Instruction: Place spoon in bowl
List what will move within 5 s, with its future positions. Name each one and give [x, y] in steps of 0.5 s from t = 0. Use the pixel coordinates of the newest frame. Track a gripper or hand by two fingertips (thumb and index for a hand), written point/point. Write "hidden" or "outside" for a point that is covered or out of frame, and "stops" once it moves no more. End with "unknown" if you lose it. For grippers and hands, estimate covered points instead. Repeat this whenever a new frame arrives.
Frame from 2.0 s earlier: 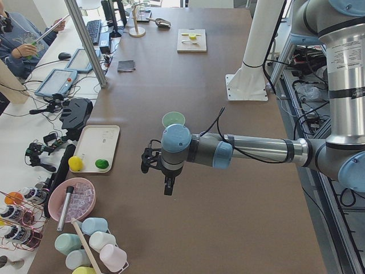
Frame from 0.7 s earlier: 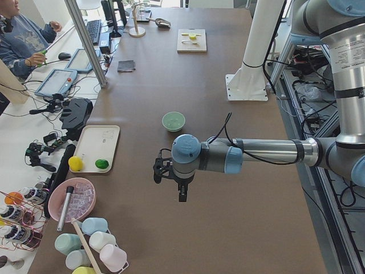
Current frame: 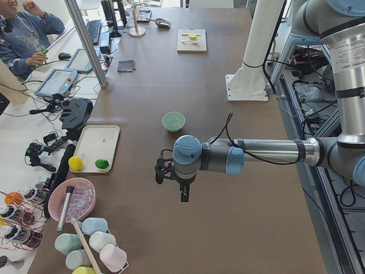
green bowl: [173, 122] [173, 122] [173, 122] [173, 122] [173, 122] [175, 122] [176, 116] [177, 99] [186, 83] [188, 79] [188, 78]
robot's left gripper: [184, 196]/[184, 175] [181, 192]/[182, 172] [173, 169]/[177, 151] [173, 146]/[176, 131] [174, 136]/[178, 124] [175, 135]/[177, 127] [176, 129]/[176, 128] [176, 107]/[176, 107] [187, 89]/[187, 89] stops
robot's right gripper: [188, 9]/[189, 4] [188, 9]/[189, 6] [188, 10]/[188, 7] [188, 12]/[188, 8] [188, 13]/[188, 10] [188, 14]/[188, 10] [188, 14]/[188, 10] [187, 18]/[188, 15] [189, 29]/[191, 25] [187, 37]/[189, 32] [186, 40]/[188, 36]

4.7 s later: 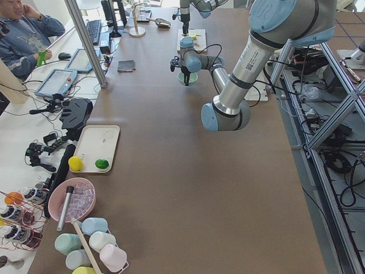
robot's left gripper: [187, 86]/[187, 86] [187, 86]/[187, 86] [188, 87]/[188, 86] [188, 88]/[189, 84] [187, 86]/[188, 78] [179, 95]/[183, 84] [170, 113]/[176, 101] [167, 122]/[174, 109] [167, 123]/[173, 110] [166, 123]/[172, 110] [156, 135]/[164, 122]
robot's right gripper: [186, 39]/[188, 34] [187, 42]/[188, 37] [188, 43]/[189, 40] [189, 42]/[189, 42] [188, 42]/[188, 41] [181, 48]/[182, 48] [180, 62]/[181, 61] [180, 72]/[181, 71] [181, 75]/[182, 74] [180, 73]/[184, 69] [177, 48]/[182, 44]

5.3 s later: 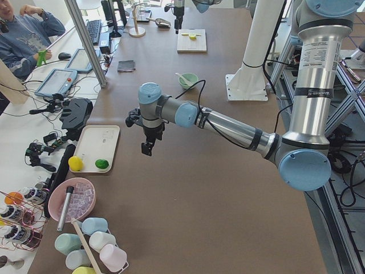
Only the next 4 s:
hand on the right: [25, 12]/[21, 14] [26, 5]/[21, 4] [27, 5]/[21, 3] [27, 5]/[22, 4] [27, 5]/[23, 5] [27, 5]/[22, 3] stops
robot's left gripper: [150, 154]/[160, 140] [155, 178]/[165, 161] [157, 181]/[165, 163] [165, 186]/[171, 166] [169, 191]/[176, 171] [165, 192]/[172, 172] [165, 192]/[172, 172] [165, 192]/[172, 172] [168, 194]/[174, 173]
robot's right gripper: [178, 34]/[181, 30] [183, 19]/[183, 14] [188, 12]/[188, 7] [187, 12]/[186, 7] [184, 11]/[184, 6] [183, 8]/[184, 3] [184, 7]/[185, 2] stops

